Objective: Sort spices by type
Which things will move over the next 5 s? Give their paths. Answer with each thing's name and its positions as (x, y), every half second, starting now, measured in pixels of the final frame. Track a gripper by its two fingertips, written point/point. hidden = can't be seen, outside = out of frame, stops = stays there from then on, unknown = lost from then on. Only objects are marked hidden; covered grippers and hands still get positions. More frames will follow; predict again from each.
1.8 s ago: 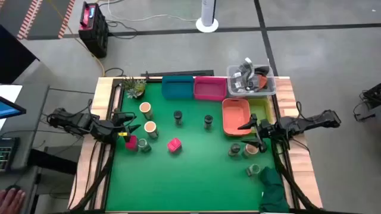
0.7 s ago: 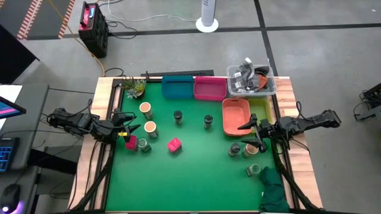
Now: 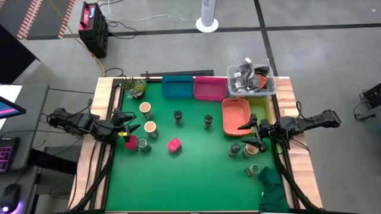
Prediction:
black-capped spice jar: (208, 122) (208, 122) (208, 122) (208, 122) (208, 122) (208, 122) (208, 122) (208, 122) (208, 120) (209, 118) (220, 115)
robot's left gripper: (137, 117)/(141, 125) (140, 113)/(141, 115) (140, 112)/(141, 114) (140, 113)/(141, 113) (139, 110)/(140, 110) (138, 103)/(141, 106) (133, 96)/(138, 99) (146, 106)/(151, 113) (153, 104)/(157, 111) (148, 94)/(152, 102) (144, 92)/(150, 99)
robot's right gripper: (241, 141)/(237, 129) (241, 141)/(237, 129) (241, 141)/(237, 129) (254, 128)/(245, 122) (252, 122)/(244, 118) (234, 121)/(237, 112) (212, 126)/(215, 113) (204, 126)/(209, 112) (205, 129)/(210, 116) (208, 125)/(210, 118) (216, 115)/(220, 107)

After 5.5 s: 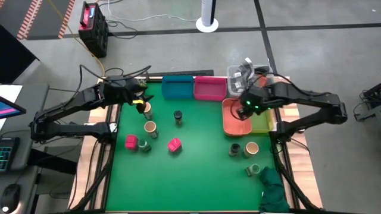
black-capped spice jar: (246, 110) (255, 107) (256, 106) (256, 106) (256, 106) (256, 106) (256, 106) (256, 106) (256, 106) hidden hidden
robot's right gripper: (246, 110)/(255, 106) (261, 108)/(270, 107) (257, 105)/(266, 104) (253, 106)/(263, 105) (255, 107)/(267, 105) (237, 127)/(245, 120) (234, 155)/(241, 143) (233, 158)/(238, 145) (230, 153)/(233, 147) (238, 123)/(244, 119) (256, 119)/(265, 117)

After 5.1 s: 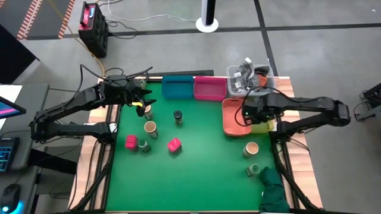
robot's left gripper: (153, 92)/(156, 100) (153, 92)/(156, 100) (153, 92)/(156, 100) (153, 97)/(156, 104) (153, 99)/(157, 107) (150, 98)/(153, 104) (143, 97)/(147, 104) (139, 95)/(143, 100) (139, 93)/(143, 98) (144, 91)/(148, 98) (155, 89)/(158, 97)
robot's right gripper: (256, 120)/(264, 118) (250, 117)/(259, 115) (250, 117)/(260, 116) (241, 106)/(251, 103) (200, 111)/(206, 103) (182, 116)/(186, 106) (173, 117)/(176, 104) (176, 126)/(178, 113) (177, 120)/(179, 112) (196, 117)/(200, 109) (234, 119)/(242, 114)

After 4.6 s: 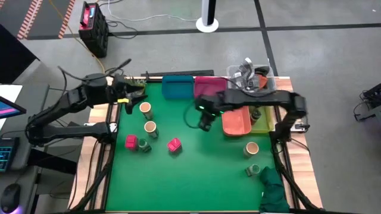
robot's left gripper: (145, 88)/(148, 95) (160, 91)/(162, 98) (165, 86)/(168, 92) (167, 80)/(171, 88) (165, 79)/(169, 87) (164, 79)/(168, 87) (164, 80)/(168, 88) (164, 82)/(168, 90) (164, 84)/(167, 92) stops
robot's right gripper: (203, 120)/(208, 112) (241, 119)/(249, 114) (258, 122)/(267, 118) (256, 120)/(265, 119) (255, 122)/(265, 120) (254, 123)/(265, 121) (245, 131)/(253, 125) (248, 149)/(257, 138) (250, 158)/(259, 145) (256, 170)/(268, 160) (252, 177)/(265, 166)

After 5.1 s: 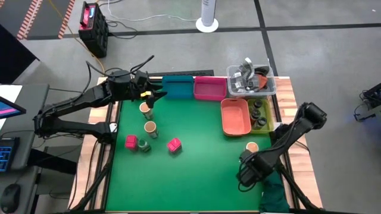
robot's left gripper: (164, 87)/(167, 92) (162, 90)/(166, 95) (162, 90)/(166, 95) (166, 92)/(170, 98) (163, 94)/(165, 101) (161, 94)/(163, 102) (159, 95)/(161, 102) (156, 93)/(160, 99) (147, 122)/(148, 129) (141, 135)/(143, 144) (137, 136)/(142, 147)
robot's right gripper: (251, 176)/(263, 165) (246, 178)/(254, 170) (240, 177)/(245, 170) (214, 148)/(219, 141) (221, 114)/(227, 109) (229, 114)/(236, 109) (229, 118)/(237, 112) (232, 111)/(240, 105) (230, 104)/(238, 99) (219, 119)/(227, 112) (221, 134)/(228, 125)

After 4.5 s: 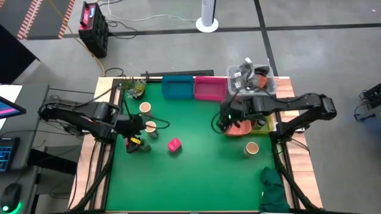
green-lidded glass spice jar: (144, 146) hidden hidden hidden hidden hidden hidden hidden (195, 131) stops
robot's left gripper: (141, 135)/(143, 144) (137, 136)/(142, 147) (142, 138)/(146, 151) (142, 144)/(144, 151) (157, 146)/(159, 153) (187, 128)/(189, 134) (192, 126)/(194, 133) (194, 123)/(196, 133) (190, 101)/(193, 111) (174, 96)/(178, 105) (165, 93)/(169, 102)
robot's right gripper: (219, 119)/(227, 112) (221, 134)/(228, 125) (222, 135)/(229, 126) (225, 134)/(232, 125) (231, 129)/(238, 120) (233, 129)/(242, 123) (235, 130)/(244, 125) (235, 130)/(244, 124) (224, 131)/(231, 124) (202, 133)/(206, 123) (192, 134)/(194, 120)

